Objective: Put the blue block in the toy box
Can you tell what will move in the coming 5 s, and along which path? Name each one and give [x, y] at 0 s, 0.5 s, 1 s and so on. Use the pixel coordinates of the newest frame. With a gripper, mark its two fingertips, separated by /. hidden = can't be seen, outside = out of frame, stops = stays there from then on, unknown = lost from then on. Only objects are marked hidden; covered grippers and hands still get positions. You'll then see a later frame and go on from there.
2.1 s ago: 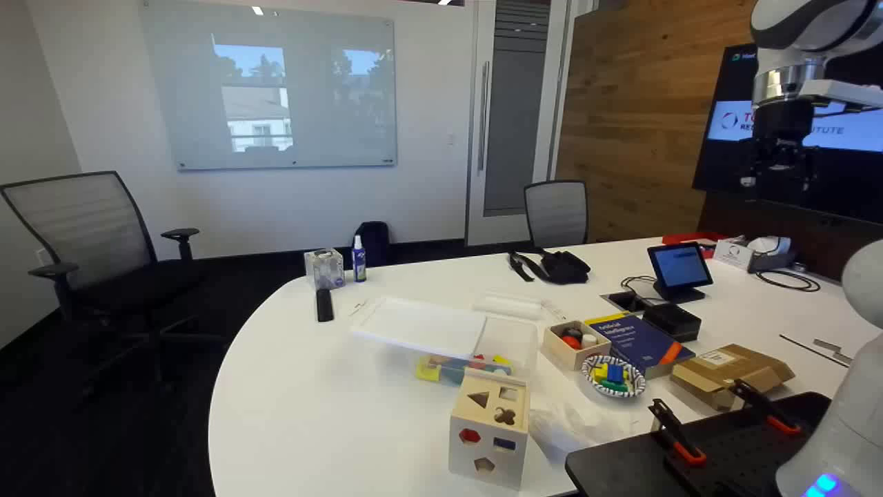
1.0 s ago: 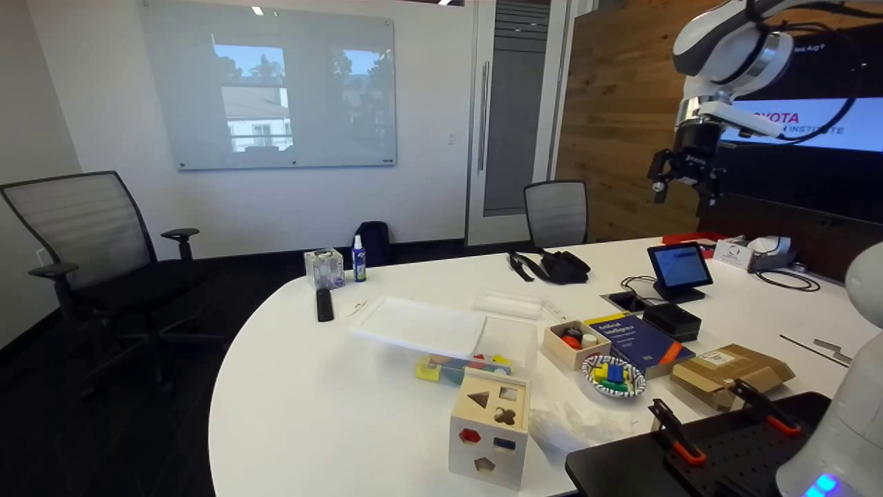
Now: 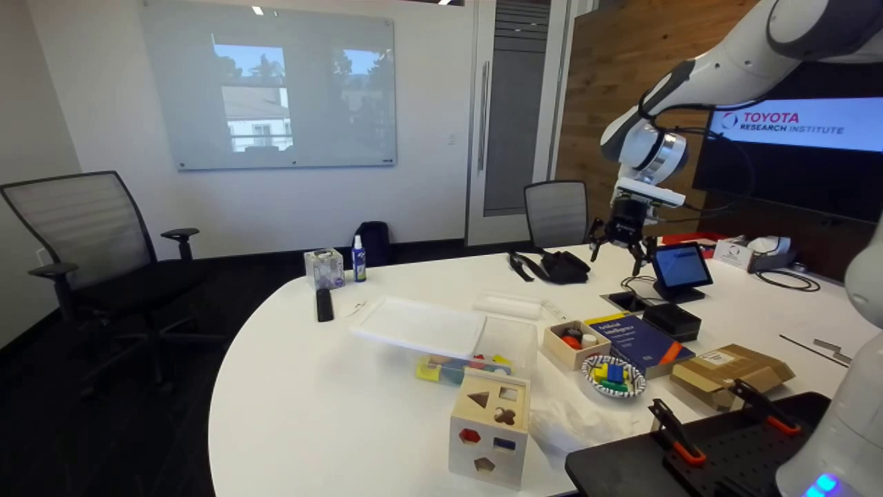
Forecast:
gripper: [632, 276]/[594, 262] [631, 309]/[593, 297] [632, 323]/[596, 312] [627, 329]/[593, 318] [621, 328]/[588, 315] [621, 332]/[588, 320] [619, 357]/[584, 345] [627, 369]/[591, 358] [626, 367]/[590, 357] [632, 370]/[596, 360] [631, 374]/[595, 364]

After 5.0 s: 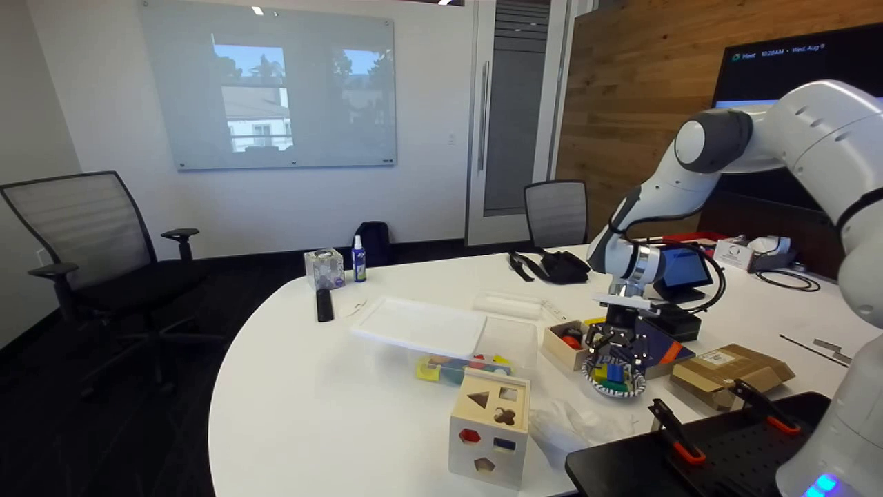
blue block: [614, 373] [614, 373] [609, 370] [592, 360] [568, 357] [565, 353] [572, 353] [574, 354] [566, 359] [542, 364] [519, 367]
gripper: [631, 374]/[595, 364] [623, 377]/[601, 371] [619, 376]/[604, 372] [598, 364]/[583, 361] [574, 361]/[558, 361] [572, 356]/[556, 356] [583, 357]/[566, 356] [583, 357]/[566, 356] [576, 364]/[558, 363] [550, 372]/[531, 371] [528, 367]/[510, 365]

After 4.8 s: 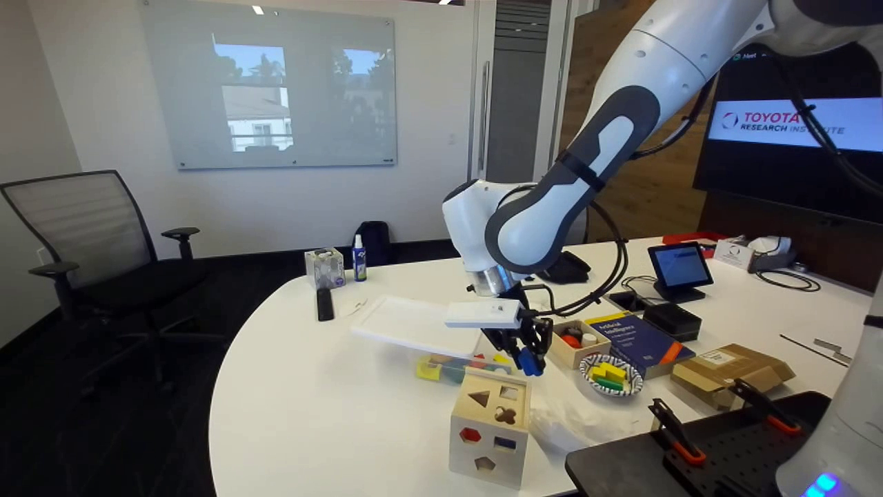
blue block: [530, 362] [503, 375] [497, 393] [494, 410] [498, 403] [496, 399] [500, 399] [505, 399] [509, 400] [504, 404] [501, 408]
gripper: [539, 368]/[520, 366] [511, 380]/[493, 378] [497, 414]/[478, 410] [503, 417]/[484, 412] [505, 406]/[487, 400] [502, 404]/[484, 399] [508, 417]/[488, 411] [514, 414]/[495, 408] [517, 402]/[497, 399] [509, 405]/[489, 401] [507, 415]/[487, 411]

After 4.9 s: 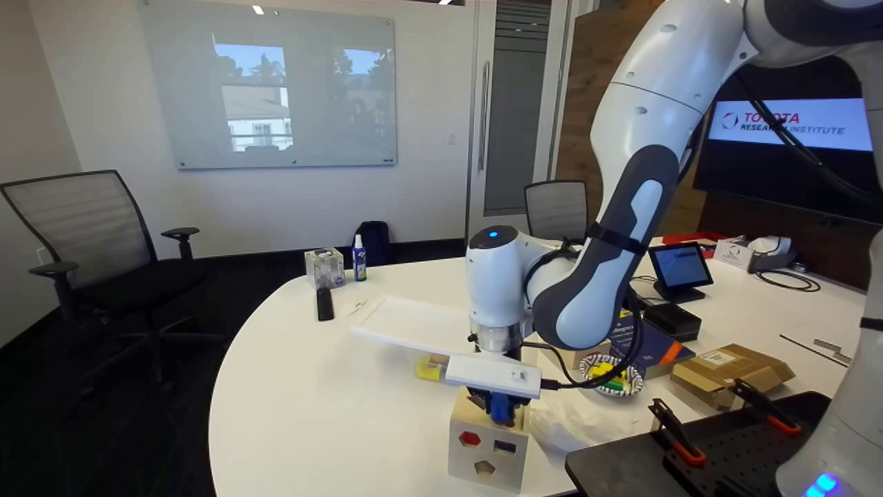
gripper: [508, 413]/[487, 409] [507, 415]/[487, 411] [507, 416]/[487, 411] [509, 418]/[489, 412] [515, 420]/[495, 414] [517, 415]/[497, 409] [518, 410]/[498, 405] [517, 409]/[497, 404] [511, 413]/[491, 408] [502, 419]/[482, 415] [498, 428]/[477, 423]

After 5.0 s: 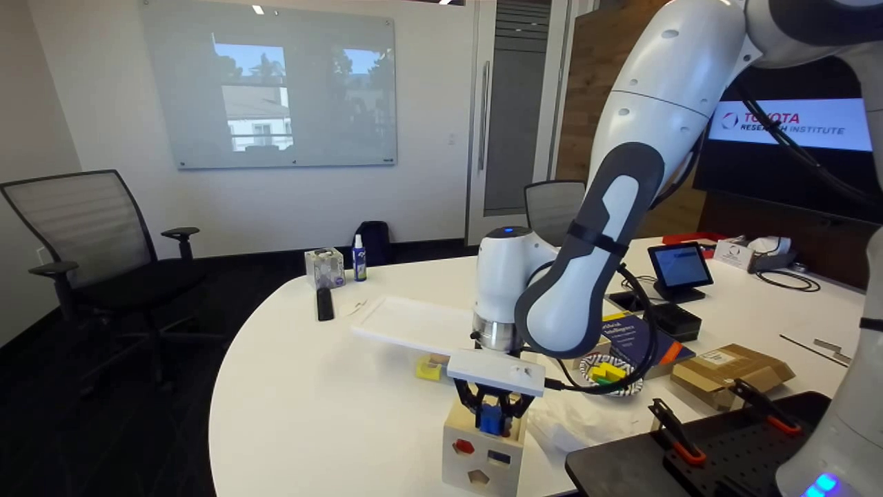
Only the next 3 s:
blue block: [491, 420] [495, 421] [501, 422] [505, 429] [508, 433] hidden hidden
wooden shape sorter box: [484, 442] [484, 442] [485, 442] [491, 440] [498, 442] stops
gripper: [498, 428]/[477, 423] [500, 429]/[480, 422] [507, 427]/[487, 420] [517, 428]/[497, 421] [527, 430]/[491, 418] [534, 421]/[489, 407] [530, 384]/[485, 377]

